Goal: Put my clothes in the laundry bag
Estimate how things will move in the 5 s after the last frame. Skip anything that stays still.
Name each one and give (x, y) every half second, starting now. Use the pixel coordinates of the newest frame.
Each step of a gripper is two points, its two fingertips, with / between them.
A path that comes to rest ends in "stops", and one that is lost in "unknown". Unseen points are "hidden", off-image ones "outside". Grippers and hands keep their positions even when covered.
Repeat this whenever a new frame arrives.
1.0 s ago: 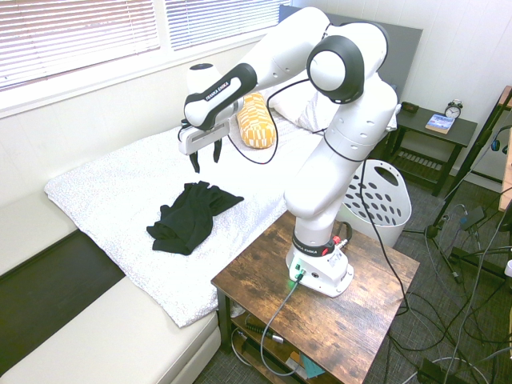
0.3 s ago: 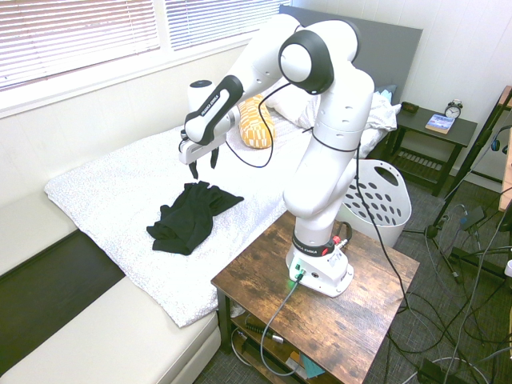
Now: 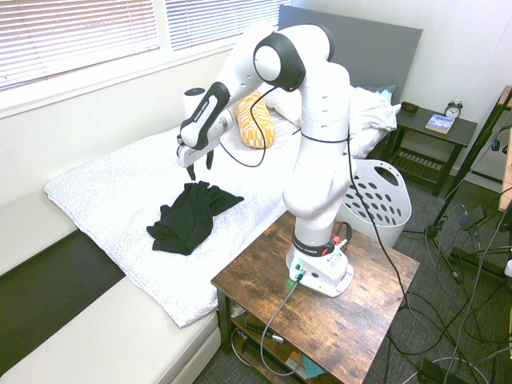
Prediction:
robot gripper: (194, 181)/(210, 170) (183, 180)/(199, 170) (171, 187)/(188, 179) (176, 198)/(193, 189) (180, 207)/(196, 198) (185, 209)/(199, 201) (188, 206)/(194, 203) (188, 205)/(191, 203) (188, 200)/(191, 199) (182, 185)/(185, 185) (174, 166)/(176, 166)

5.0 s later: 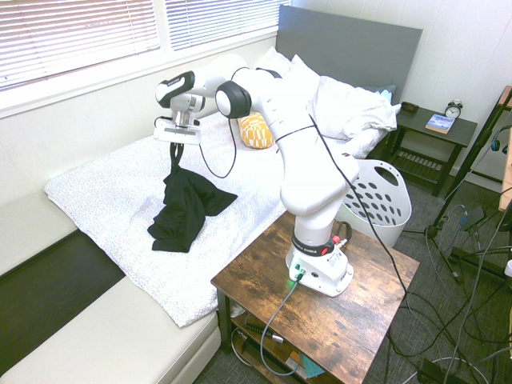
black garment: (187, 208) (191, 178) (236, 151) (305, 141) (361, 138) (383, 157) (379, 182) (376, 190) hidden hidden hidden
robot gripper: (174, 166)/(176, 166) (184, 126)/(187, 126) (228, 98)/(231, 97) (298, 86)/(300, 85) (354, 82)/(356, 81) (372, 100)/(375, 98) (381, 137)/(383, 134) (379, 148)/(383, 144) (371, 149)/(378, 143) (332, 136)/(339, 127) (290, 126)/(298, 115)

